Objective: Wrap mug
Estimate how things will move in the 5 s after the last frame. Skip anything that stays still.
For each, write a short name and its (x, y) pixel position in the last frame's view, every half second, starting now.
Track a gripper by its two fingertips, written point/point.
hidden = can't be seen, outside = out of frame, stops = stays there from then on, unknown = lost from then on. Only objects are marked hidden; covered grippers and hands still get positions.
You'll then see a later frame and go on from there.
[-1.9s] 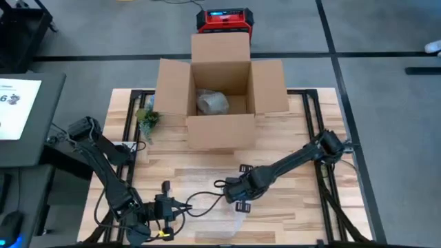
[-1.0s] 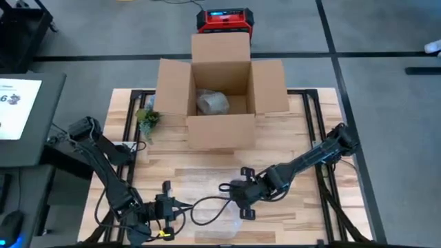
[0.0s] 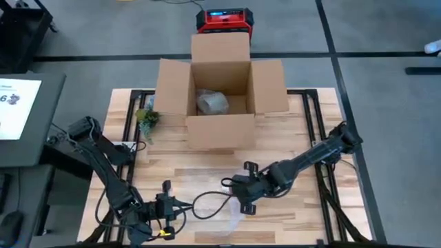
clear bubble wrap sheet: (212, 200) (212, 198) (213, 195) (214, 194) (215, 194) (215, 194) (215, 194) (216, 194) (218, 193) (223, 191) (227, 189)
left gripper: (193, 205)/(193, 207) (193, 205)/(193, 207) (193, 205)/(193, 207) (193, 205)/(193, 207) (195, 203)/(195, 205) (196, 200)/(196, 202) (184, 189)/(188, 198) (177, 182)/(184, 192) (184, 179)/(190, 186) (199, 176)/(203, 180) (215, 172)/(216, 174)
right gripper: (229, 187)/(229, 191) (229, 186)/(229, 190) (229, 186)/(229, 190) (238, 185)/(238, 191) (240, 194)/(242, 204) (243, 188)/(243, 198) (245, 190)/(246, 198) (247, 191)/(248, 198) (246, 191)/(247, 198) (245, 192)/(246, 199) (243, 194)/(244, 200)

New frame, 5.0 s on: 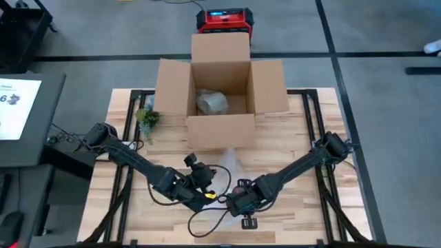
pink mug: (243, 193) (238, 195) (236, 197) (235, 198) (237, 199) (240, 201) (241, 202) (241, 202) (240, 203) hidden hidden
clear bubble wrap sheet: (227, 189) (224, 192) (226, 193) (228, 195) (234, 198) (239, 201) (241, 202) (242, 202) (241, 203) (238, 203) (237, 203)
left gripper: (215, 172)/(216, 174) (216, 176)/(217, 178) (216, 179)/(217, 181) (220, 185)/(221, 188) (226, 197)/(226, 199) (221, 200)/(220, 204) (225, 200)/(224, 204) (234, 208)/(233, 212) (236, 213)/(235, 218) (223, 211)/(223, 217) (212, 211)/(211, 217)
right gripper: (243, 194)/(244, 200) (239, 194)/(240, 201) (238, 194)/(240, 204) (231, 195)/(236, 211) (232, 187)/(237, 202) (237, 192)/(241, 205) (240, 197)/(245, 207) (241, 197)/(246, 206) (238, 199)/(242, 209) (238, 197)/(242, 209) (240, 194)/(243, 209)

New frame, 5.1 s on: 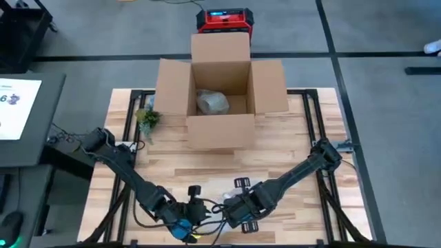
right gripper: (240, 194)/(243, 209) (238, 196)/(242, 209) (240, 195)/(244, 210) (239, 197)/(243, 212) (244, 195)/(247, 211) (254, 197)/(256, 214) (246, 196)/(245, 212) (240, 193)/(240, 209) (242, 190)/(241, 206) (244, 187)/(242, 203) (234, 192)/(235, 206)

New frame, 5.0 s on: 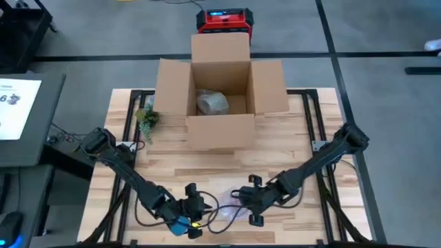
left gripper: (213, 207)/(213, 211) (229, 205)/(229, 210) (231, 205)/(231, 209) (227, 209)/(227, 214) (227, 210)/(227, 216) (212, 223)/(211, 228) (209, 221)/(208, 226) (206, 219)/(206, 224) stops

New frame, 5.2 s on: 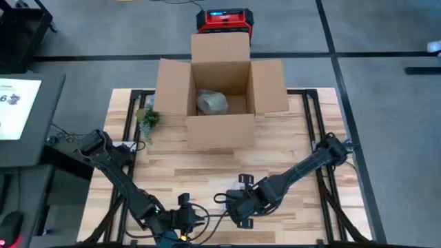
right gripper: (234, 192)/(234, 207) (242, 189)/(240, 204) (247, 189)/(246, 205) (247, 187)/(245, 202) (246, 185)/(244, 200) (245, 186)/(243, 201) (242, 193)/(243, 207) (240, 198)/(243, 211) (241, 198)/(244, 211) (242, 197)/(245, 210) (241, 193)/(244, 206)

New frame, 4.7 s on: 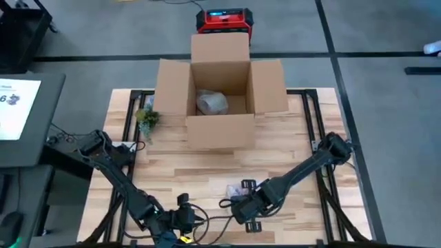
pink mug: (241, 196) (241, 194) hidden hidden (252, 194) hidden hidden hidden (254, 194) (246, 194) (236, 194)
clear bubble wrap sheet: (241, 196) (241, 194) (243, 191) (246, 190) (251, 192) hidden hidden hidden (253, 194) (245, 194) (236, 195)
left gripper: (205, 219)/(205, 224) (205, 219)/(205, 224) (205, 219)/(205, 224) (205, 219)/(205, 224) (205, 219)/(205, 224) (205, 219)/(205, 224) (205, 219)/(205, 224) (205, 219)/(205, 224) (205, 219)/(205, 224) (201, 213)/(202, 218) (197, 206)/(198, 211)
right gripper: (243, 195)/(245, 208) (240, 192)/(243, 205) (244, 188)/(245, 202) (246, 185)/(247, 199) (245, 186)/(246, 199) (251, 188)/(252, 202) (258, 186)/(259, 200) (256, 187)/(259, 201) (253, 191)/(257, 204) (245, 190)/(249, 204) (235, 188)/(239, 203)

